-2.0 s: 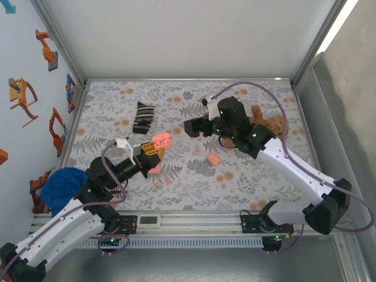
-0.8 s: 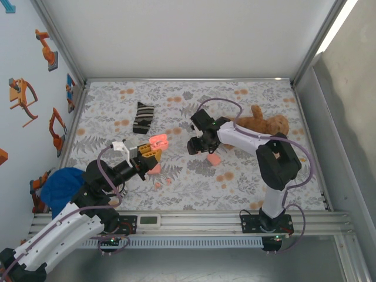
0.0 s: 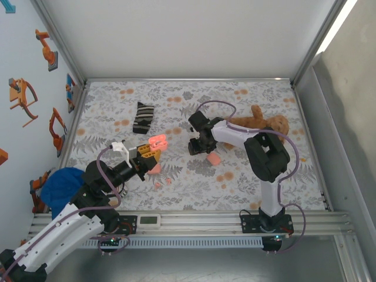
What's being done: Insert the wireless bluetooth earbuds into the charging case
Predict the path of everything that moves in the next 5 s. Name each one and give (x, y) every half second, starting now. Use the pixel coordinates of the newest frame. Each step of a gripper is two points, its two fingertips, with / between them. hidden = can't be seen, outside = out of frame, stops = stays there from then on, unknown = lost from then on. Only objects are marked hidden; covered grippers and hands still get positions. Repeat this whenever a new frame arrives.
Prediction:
pink charging case: (157, 143) (157, 143) (157, 144) (157, 144) (157, 144) (157, 144) (157, 144) (159, 143) (163, 142) (168, 141) (172, 142)
pink earbud: hidden hidden hidden (196, 152) (196, 152) (195, 152) (195, 152) hidden hidden hidden (187, 130)
robot's left gripper: (156, 147)/(159, 151) (156, 147)/(159, 151) (155, 148)/(158, 151) (155, 148)/(158, 152) (155, 148)/(157, 151) (155, 148)/(157, 151) (155, 148)/(158, 151) (156, 148)/(158, 151) (161, 146)/(163, 149) (166, 146)/(169, 149) (171, 148)/(172, 151)
robot's right gripper: (193, 152)/(202, 150) (192, 151)/(200, 149) (194, 151)/(199, 150) (195, 151)/(198, 150) (195, 151)/(198, 150) (196, 150)/(197, 149) (196, 150)/(197, 150) (196, 143)/(197, 143) (198, 130)/(199, 130) (195, 126)/(196, 124) (186, 131)/(187, 129)

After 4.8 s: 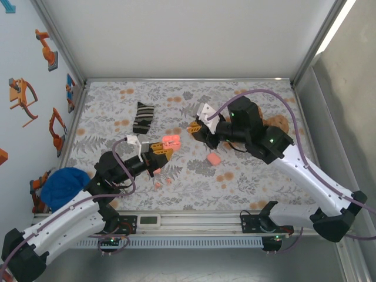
pink earbud: (189, 129) (185, 131) (182, 133) (180, 136) (178, 137) (177, 138) (177, 139) (177, 140) (177, 141) (176, 141) (174, 139)
robot's right gripper: (190, 130)/(191, 128) (185, 134)/(185, 131) (183, 136)/(184, 133) (183, 136)/(183, 134) (181, 138)/(181, 136) (181, 139)/(181, 136) (181, 141)/(181, 138) (181, 144)/(182, 138) (180, 147)/(181, 140) (179, 142)/(182, 129) (185, 122)/(197, 107)

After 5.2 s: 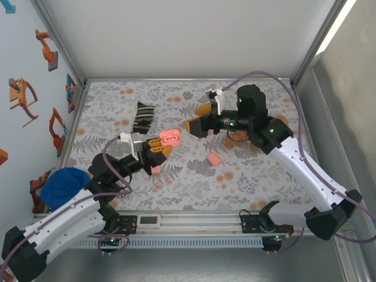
robot's right gripper: (185, 123)/(195, 113) (179, 131)/(186, 124) (175, 137)/(181, 130) (174, 139)/(179, 132) (177, 141)/(182, 133) (182, 142)/(188, 130) (185, 152)/(186, 132) (179, 155)/(178, 137) (172, 152)/(172, 143) (172, 150)/(172, 145) (173, 144)/(173, 140)

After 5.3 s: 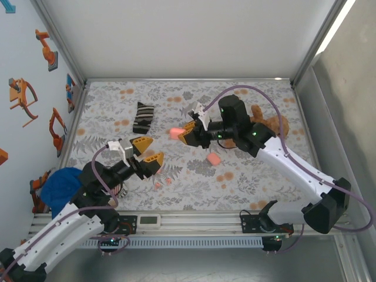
pink charging case: (177, 133) (191, 137) (192, 147) (191, 149) (190, 152) (189, 153) (189, 153) hidden hidden hidden hidden
robot's left gripper: (152, 139)/(162, 153) (134, 143)/(151, 152) (122, 151)/(142, 154) (116, 156)/(137, 157) (117, 157)/(138, 157) (117, 157)/(138, 158) (121, 158)/(140, 156) (113, 157)/(129, 149) (116, 157)/(130, 148) stops
robot's right gripper: (180, 136)/(181, 133) (191, 138)/(193, 137) (191, 148)/(194, 147) (191, 151)/(193, 151) (191, 150)/(197, 149) (190, 142)/(199, 138) (183, 153)/(194, 143) (169, 163)/(176, 145) (158, 174)/(159, 156) (154, 176)/(154, 162) (153, 174)/(154, 166)

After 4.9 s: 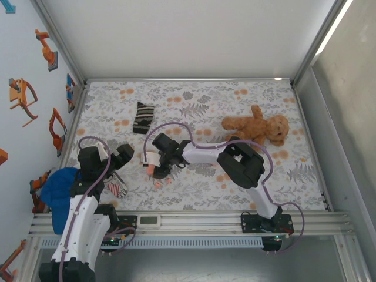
pink charging case: (153, 169) (157, 162) (161, 152) (164, 144) (166, 136) (167, 134) (168, 134) (168, 134) (163, 132) (159, 131) (155, 130)
robot's left gripper: (117, 158)/(130, 149) (118, 158)/(131, 149) (120, 151)/(133, 144) (126, 147)/(137, 143) (135, 142)/(144, 142) (148, 138)/(155, 139) (162, 138)/(167, 139) (167, 137)/(169, 138) (165, 135)/(167, 136) (158, 133)/(160, 134) (152, 132)/(154, 134)
robot's right gripper: (153, 174)/(154, 166) (158, 168)/(160, 160) (160, 155)/(162, 147) (164, 147)/(166, 138) (166, 140)/(169, 130) (168, 140)/(170, 130) (168, 141)/(171, 131) (169, 141)/(171, 131) (168, 146)/(175, 126) (178, 136)/(190, 117) (186, 127)/(198, 113)

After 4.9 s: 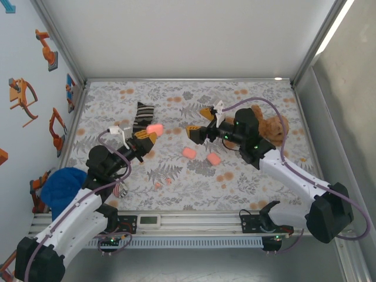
pink charging case: (155, 130) (154, 131) (154, 132) (153, 133) (152, 134) (150, 134) (147, 137) (145, 140) (140, 145) (137, 147) (136, 149)
robot's left gripper: (152, 132)/(155, 135) (149, 134)/(152, 137) (149, 134)/(152, 138) (150, 135)/(153, 139) (150, 135)/(152, 139) (149, 138)/(151, 142) (145, 140)/(147, 144) (142, 143)/(145, 147) (139, 148)/(141, 152) (134, 151)/(137, 154) (133, 152)/(136, 156)
robot's right gripper: (187, 127)/(199, 113) (184, 130)/(193, 116) (168, 132)/(174, 116) (159, 133)/(164, 117) (157, 128)/(162, 113) (156, 126)/(163, 110) (175, 122)/(188, 105) (190, 132)/(205, 124) (185, 147)/(195, 143) (169, 168)/(175, 164) (158, 175)/(162, 172)

